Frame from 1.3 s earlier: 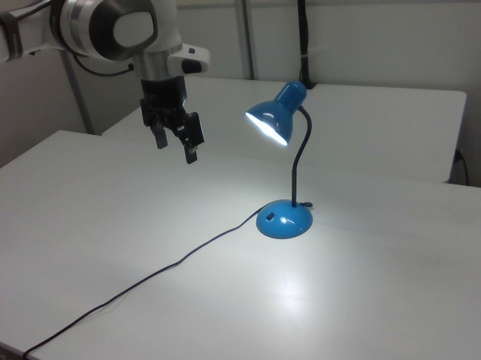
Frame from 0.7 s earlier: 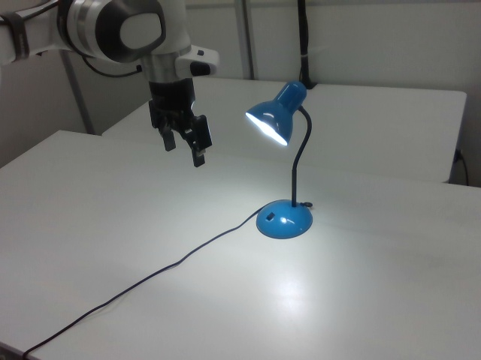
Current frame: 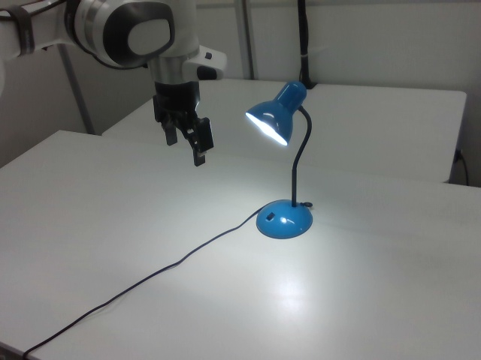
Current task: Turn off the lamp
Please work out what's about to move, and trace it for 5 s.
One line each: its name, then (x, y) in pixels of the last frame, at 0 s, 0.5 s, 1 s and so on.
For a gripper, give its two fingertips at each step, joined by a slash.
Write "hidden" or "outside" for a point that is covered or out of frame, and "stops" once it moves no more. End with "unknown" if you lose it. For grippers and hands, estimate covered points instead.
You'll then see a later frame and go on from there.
gripper: (199, 163)/(174, 145) (194, 164)/(176, 153) (180, 176)/(178, 175) (202, 198)/(201, 198) (225, 221)/(224, 221) (248, 225)/(247, 225) (261, 208)/(261, 208) (266, 218)/(265, 218) stops

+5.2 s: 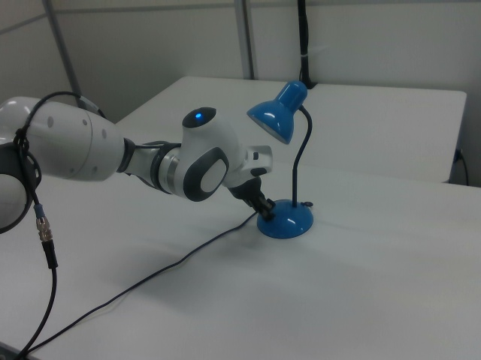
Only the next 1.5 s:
gripper: (269, 219)/(268, 218) (264, 221)/(264, 221) (215, 206)/(211, 204) (181, 180)/(158, 170)

